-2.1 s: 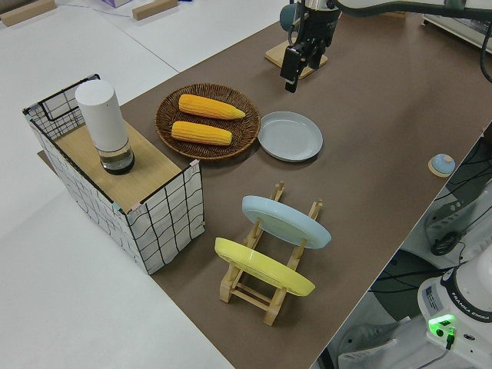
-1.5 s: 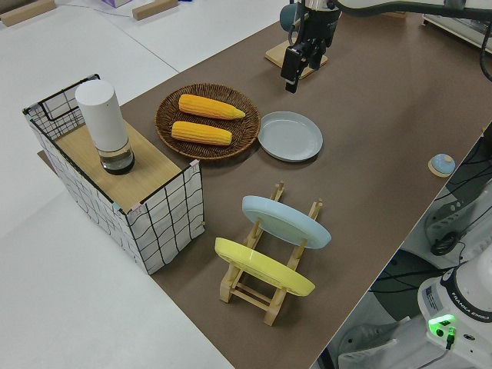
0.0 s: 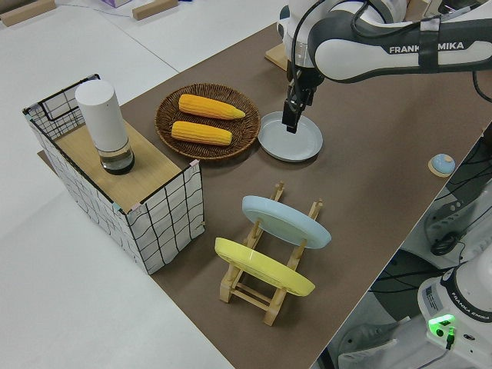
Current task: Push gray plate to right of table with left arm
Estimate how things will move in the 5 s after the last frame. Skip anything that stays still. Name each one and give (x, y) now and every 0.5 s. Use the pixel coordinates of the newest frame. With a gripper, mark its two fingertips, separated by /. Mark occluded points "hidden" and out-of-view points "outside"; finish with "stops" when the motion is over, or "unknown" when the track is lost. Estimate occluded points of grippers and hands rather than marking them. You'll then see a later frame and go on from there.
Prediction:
gray plate: (290, 136) (290, 136) (290, 136) (290, 136) (290, 136) (290, 136) (296, 139) (302, 142) (309, 139) (319, 129) (332, 120)
robot's left gripper: (305, 106)/(291, 131) (304, 123)/(292, 148) (304, 141)/(293, 166) (304, 152)/(294, 178) (302, 157)/(292, 182) (299, 161)/(291, 182) (295, 169)/(293, 173) (295, 168)/(294, 169) (301, 161)/(301, 162) (315, 151)/(315, 152) (329, 142)/(329, 143)

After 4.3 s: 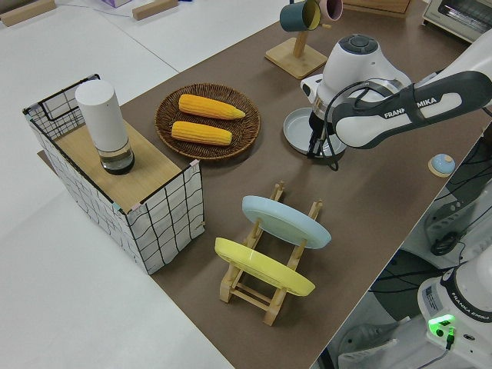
gray plate: (315, 132) (328, 123) (342, 114) (355, 105) (364, 98) (373, 90) (381, 82) (386, 76) (394, 72) (402, 67) (403, 67)
robot's left gripper: (310, 154)/(310, 155) (324, 145)/(323, 146) (338, 138)/(338, 138) (353, 126)/(353, 127) (365, 118)/(365, 118) (373, 110)/(373, 111) (382, 101)/(382, 102) (388, 95)/(388, 96) (397, 89)/(397, 89) (404, 86)/(404, 87) (404, 84)/(404, 86)

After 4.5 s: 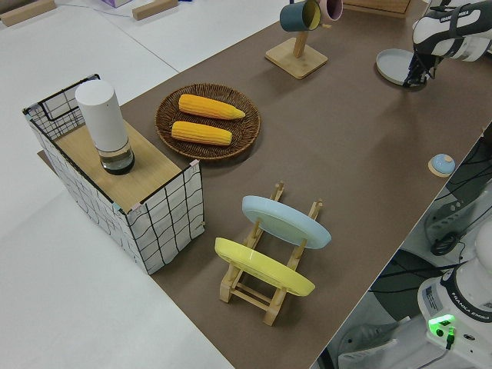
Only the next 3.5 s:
robot's left gripper: (404, 86)/(404, 87) (404, 85)/(404, 86) (402, 76)/(404, 91) (388, 59)/(391, 78) (373, 43)/(371, 62) (352, 32)/(344, 51) (326, 40)/(309, 58) (314, 44)/(290, 62)

